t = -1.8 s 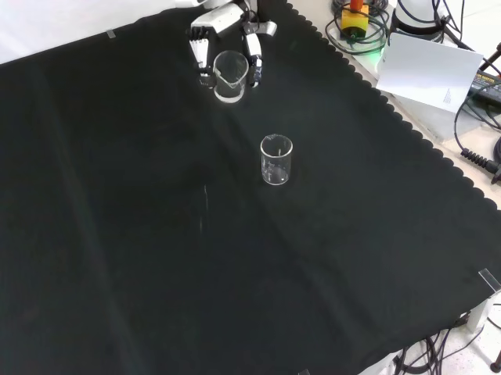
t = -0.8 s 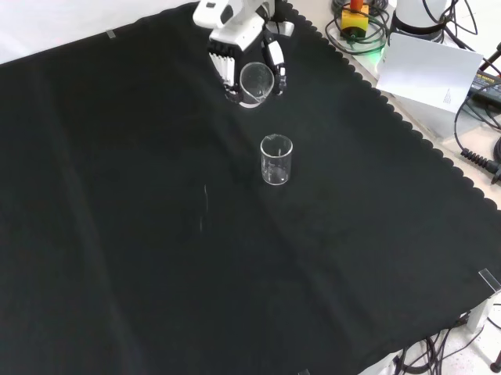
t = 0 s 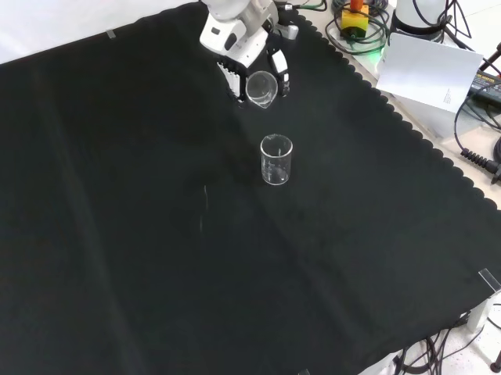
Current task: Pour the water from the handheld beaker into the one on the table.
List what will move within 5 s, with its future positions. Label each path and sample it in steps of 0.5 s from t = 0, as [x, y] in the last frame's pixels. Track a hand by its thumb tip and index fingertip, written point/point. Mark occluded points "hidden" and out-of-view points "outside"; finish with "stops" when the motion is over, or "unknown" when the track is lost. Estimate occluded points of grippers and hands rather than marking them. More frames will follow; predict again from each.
clear glass beaker: [261, 89] [271, 95] [272, 102] [269, 106] [268, 109] [271, 111] [276, 114] [278, 116] stops
five-fingered robot hand: [284, 93]/[241, 102] [294, 98]/[250, 108] [294, 105]/[252, 116] [292, 108]/[248, 120] [291, 110]/[247, 124] [294, 113]/[251, 127] [298, 116]/[255, 130] [300, 118]/[256, 133] stops

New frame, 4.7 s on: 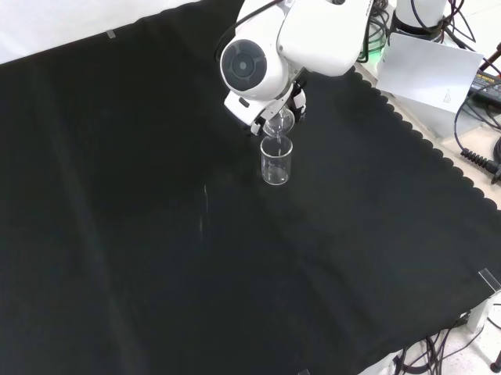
clear glass beaker: [279, 117] [279, 120] [282, 121] [282, 121] [282, 122] [284, 122] [285, 123] stops
five-fingered robot hand: [301, 120]/[257, 134] [302, 121]/[258, 137] [304, 122]/[260, 138] [304, 122]/[260, 138] [304, 122]/[260, 138] [306, 123]/[262, 138] [307, 123]/[263, 138] stops

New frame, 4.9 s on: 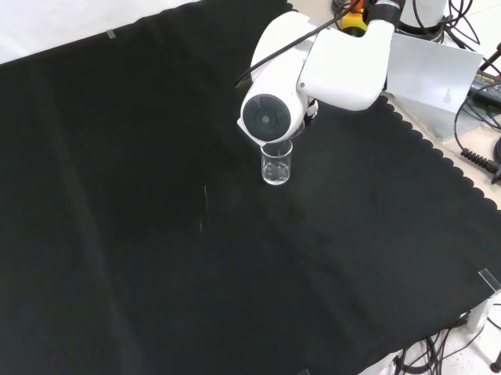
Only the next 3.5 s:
clear glass beaker: [289, 122] [289, 121] [288, 121] [288, 119] [287, 116] [286, 114] [285, 113] [274, 112]
five-fingered robot hand: [310, 123]/[267, 137] [310, 121]/[266, 135] [310, 119]/[266, 134] [309, 118]/[265, 133] [309, 116]/[264, 131] [308, 114]/[263, 129] [307, 113]/[263, 129] [297, 114]/[252, 126]

